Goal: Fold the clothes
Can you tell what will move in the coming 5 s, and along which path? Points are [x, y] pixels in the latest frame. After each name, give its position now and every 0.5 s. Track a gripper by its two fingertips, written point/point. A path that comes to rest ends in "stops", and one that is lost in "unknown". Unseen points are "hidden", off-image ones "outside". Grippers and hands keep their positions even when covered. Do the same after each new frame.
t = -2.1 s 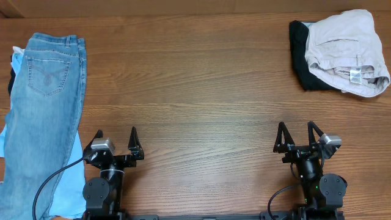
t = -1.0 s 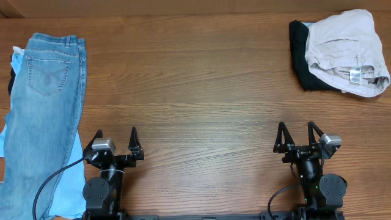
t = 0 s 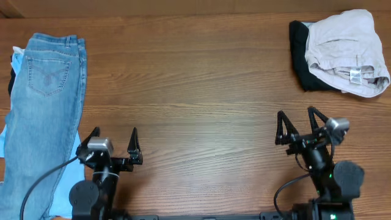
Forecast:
blue denim jeans: [43, 125] [43, 125] [43, 125] [43, 125] [43, 125] [43, 125] [45, 124] [68, 118] [120, 112] [144, 110] [146, 106]
light blue printed t-shirt: [42, 136] [43, 136] [43, 136] [43, 136] [43, 136] [43, 136] [44, 132] [56, 114] [68, 102] [71, 101] [71, 101]
black garment: [35, 79] [35, 79] [35, 79] [35, 79] [35, 79] [35, 79] [38, 76] [47, 62] [50, 56] stops
robot's left gripper: [100, 127]/[135, 128] [104, 93]/[138, 93] [131, 94]/[158, 93] [99, 42]/[134, 42] [49, 63]/[80, 55] [67, 71]/[89, 66] [73, 64]/[73, 64] [100, 12]/[101, 12] [189, 19]/[189, 19] [227, 50]/[232, 53] [174, 41]/[188, 43]
robot's right gripper: [279, 111]/[308, 107] [273, 80]/[301, 82] [257, 76]/[285, 74] [242, 67]/[266, 64] [238, 72]/[262, 68] [238, 69]/[262, 65] [238, 66]/[262, 61] [237, 65]/[262, 60] [260, 47]/[285, 51] [273, 51]/[293, 60] [229, 69]/[244, 75]

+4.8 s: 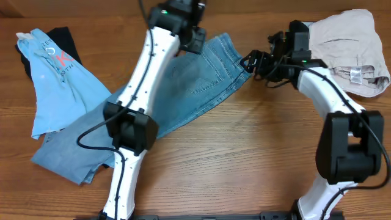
blue denim jeans: [147, 106] [145, 106] [178, 87] [166, 95] [169, 93] [214, 63] [246, 90] [236, 99] [226, 107] [223, 108] [222, 109]
light blue printed t-shirt: [71, 101] [71, 101] [75, 95] [78, 92] [78, 92] [82, 82] [88, 82] [88, 82] [88, 82] [78, 83] [56, 95]
black garment: [50, 55] [50, 55] [49, 55] [49, 55] [49, 55] [46, 56] [46, 56] [46, 56] [46, 56] [40, 56] [23, 60]
robot's left gripper: [186, 42]/[201, 45] [172, 43]/[185, 45] [156, 18]/[164, 20] [223, 54]/[232, 61] [186, 43]/[195, 47] [126, 29]/[133, 30] [99, 29]/[99, 29] [105, 65]/[125, 64] [111, 84]/[131, 79] [99, 96]/[113, 91] [36, 123]/[55, 108]
robot's right gripper: [241, 63]/[257, 70] [229, 67]/[231, 67] [245, 3]/[245, 3] outside outside outside [347, 8]/[347, 8] [317, 8]/[317, 8] [308, 16]/[316, 18] [297, 28]/[307, 30] [295, 28]/[310, 30]

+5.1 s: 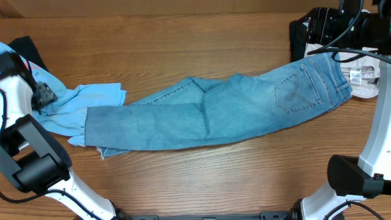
light blue printed t-shirt: [51, 98] [49, 100] [44, 105] [37, 111] [33, 115] [34, 114] [38, 111] [44, 103] [46, 100] stops
black garment: [20, 61] [20, 61] [19, 61] [18, 61] [17, 61] [17, 57] [21, 51] [31, 48] [35, 47] stops
robot's left gripper: [26, 115]/[48, 102] [90, 108]/[110, 97] [68, 139]/[84, 121] [46, 119]/[66, 102] [23, 99]/[45, 81] [36, 103]/[56, 88] [66, 80]/[91, 75] [85, 61]/[107, 52] [93, 91]/[124, 86] [124, 145]/[148, 139] [133, 153]/[151, 150]
robot's right gripper: [294, 27]/[311, 29] [292, 28]/[310, 30] [290, 30]/[312, 31] [289, 30]/[310, 32] [285, 41]/[308, 43] [285, 41]/[308, 43] [284, 41]/[308, 43] [286, 40]/[307, 44] [330, 80]/[353, 97] [310, 108]/[324, 122] [304, 107]/[318, 120]

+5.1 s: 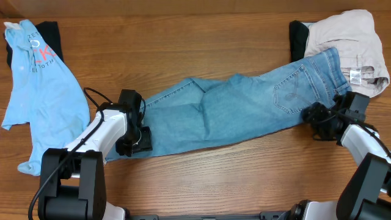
blue denim jeans: [222, 111] [219, 106] [218, 93] [220, 81] [211, 81] [211, 81] [210, 81] [206, 80] stops
robot's left gripper: [133, 152]/[148, 149] [129, 109]/[129, 109] [111, 68]/[111, 68] [68, 51]/[87, 41] [75, 83]/[107, 72] [71, 78]/[95, 81] [63, 77]/[63, 77] [66, 69]/[66, 69] [37, 74]/[66, 63] [58, 57]/[88, 46] [107, 113]/[142, 110]
robot's right gripper: [302, 112]/[313, 123] [314, 92]/[315, 92] [279, 37]/[279, 37] [245, 10]/[266, 13] [269, 27]/[300, 36] [262, 43]/[291, 51] [262, 44]/[291, 53] [262, 45]/[291, 53] [259, 42]/[288, 50] [318, 57]/[349, 77] [321, 79]/[350, 101]

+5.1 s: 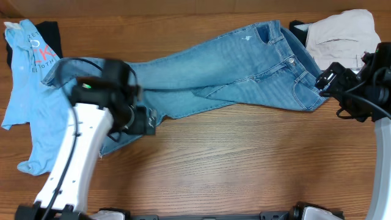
blue denim jeans: [203, 81] [203, 81] [205, 81] [210, 85] [217, 91] [224, 98] [227, 104] [224, 109] [224, 109] [224, 108] [216, 106]
robot's left gripper: [119, 127]/[152, 126] [123, 139]/[152, 139] [138, 125]/[139, 125] [114, 113]/[114, 113] [112, 118]/[113, 118] [110, 118]/[110, 118] [109, 130]/[112, 130] [90, 124]/[127, 117] [104, 165]/[134, 149] [99, 167]/[128, 153] [111, 152]/[116, 151]
robot's right gripper: [317, 79]/[345, 101] [311, 75]/[337, 97] [311, 75]/[337, 95] [306, 81]/[331, 102] [306, 87]/[324, 105] [335, 106]/[335, 106] [350, 122]/[352, 125] [347, 107]/[358, 125] [305, 90]/[325, 105] [308, 87]/[329, 102] [309, 86]/[329, 101]

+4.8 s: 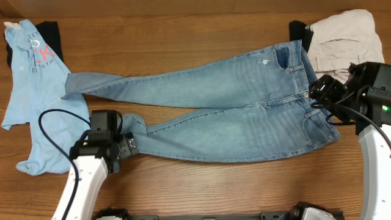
blue denim jeans: [224, 108] [204, 103] [201, 104] [199, 105] [199, 105] [201, 105] [212, 106] [224, 108] stops
robot's left gripper: [98, 155]/[128, 145] [92, 123]/[93, 123] [57, 131]/[91, 122] [100, 114]/[127, 110] [99, 110]/[127, 107] [99, 110]/[127, 107] [100, 110]/[128, 106] [105, 121]/[131, 119] [95, 138]/[122, 131] [84, 137]/[109, 127] [94, 147]/[109, 140]
robot's right gripper: [309, 86]/[329, 101] [309, 86]/[329, 101] [309, 86]/[330, 101] [299, 103]/[318, 118] [282, 120]/[297, 129] [286, 126]/[286, 126] [339, 88]/[339, 88] [338, 82]/[363, 102] [333, 80]/[358, 99] stops

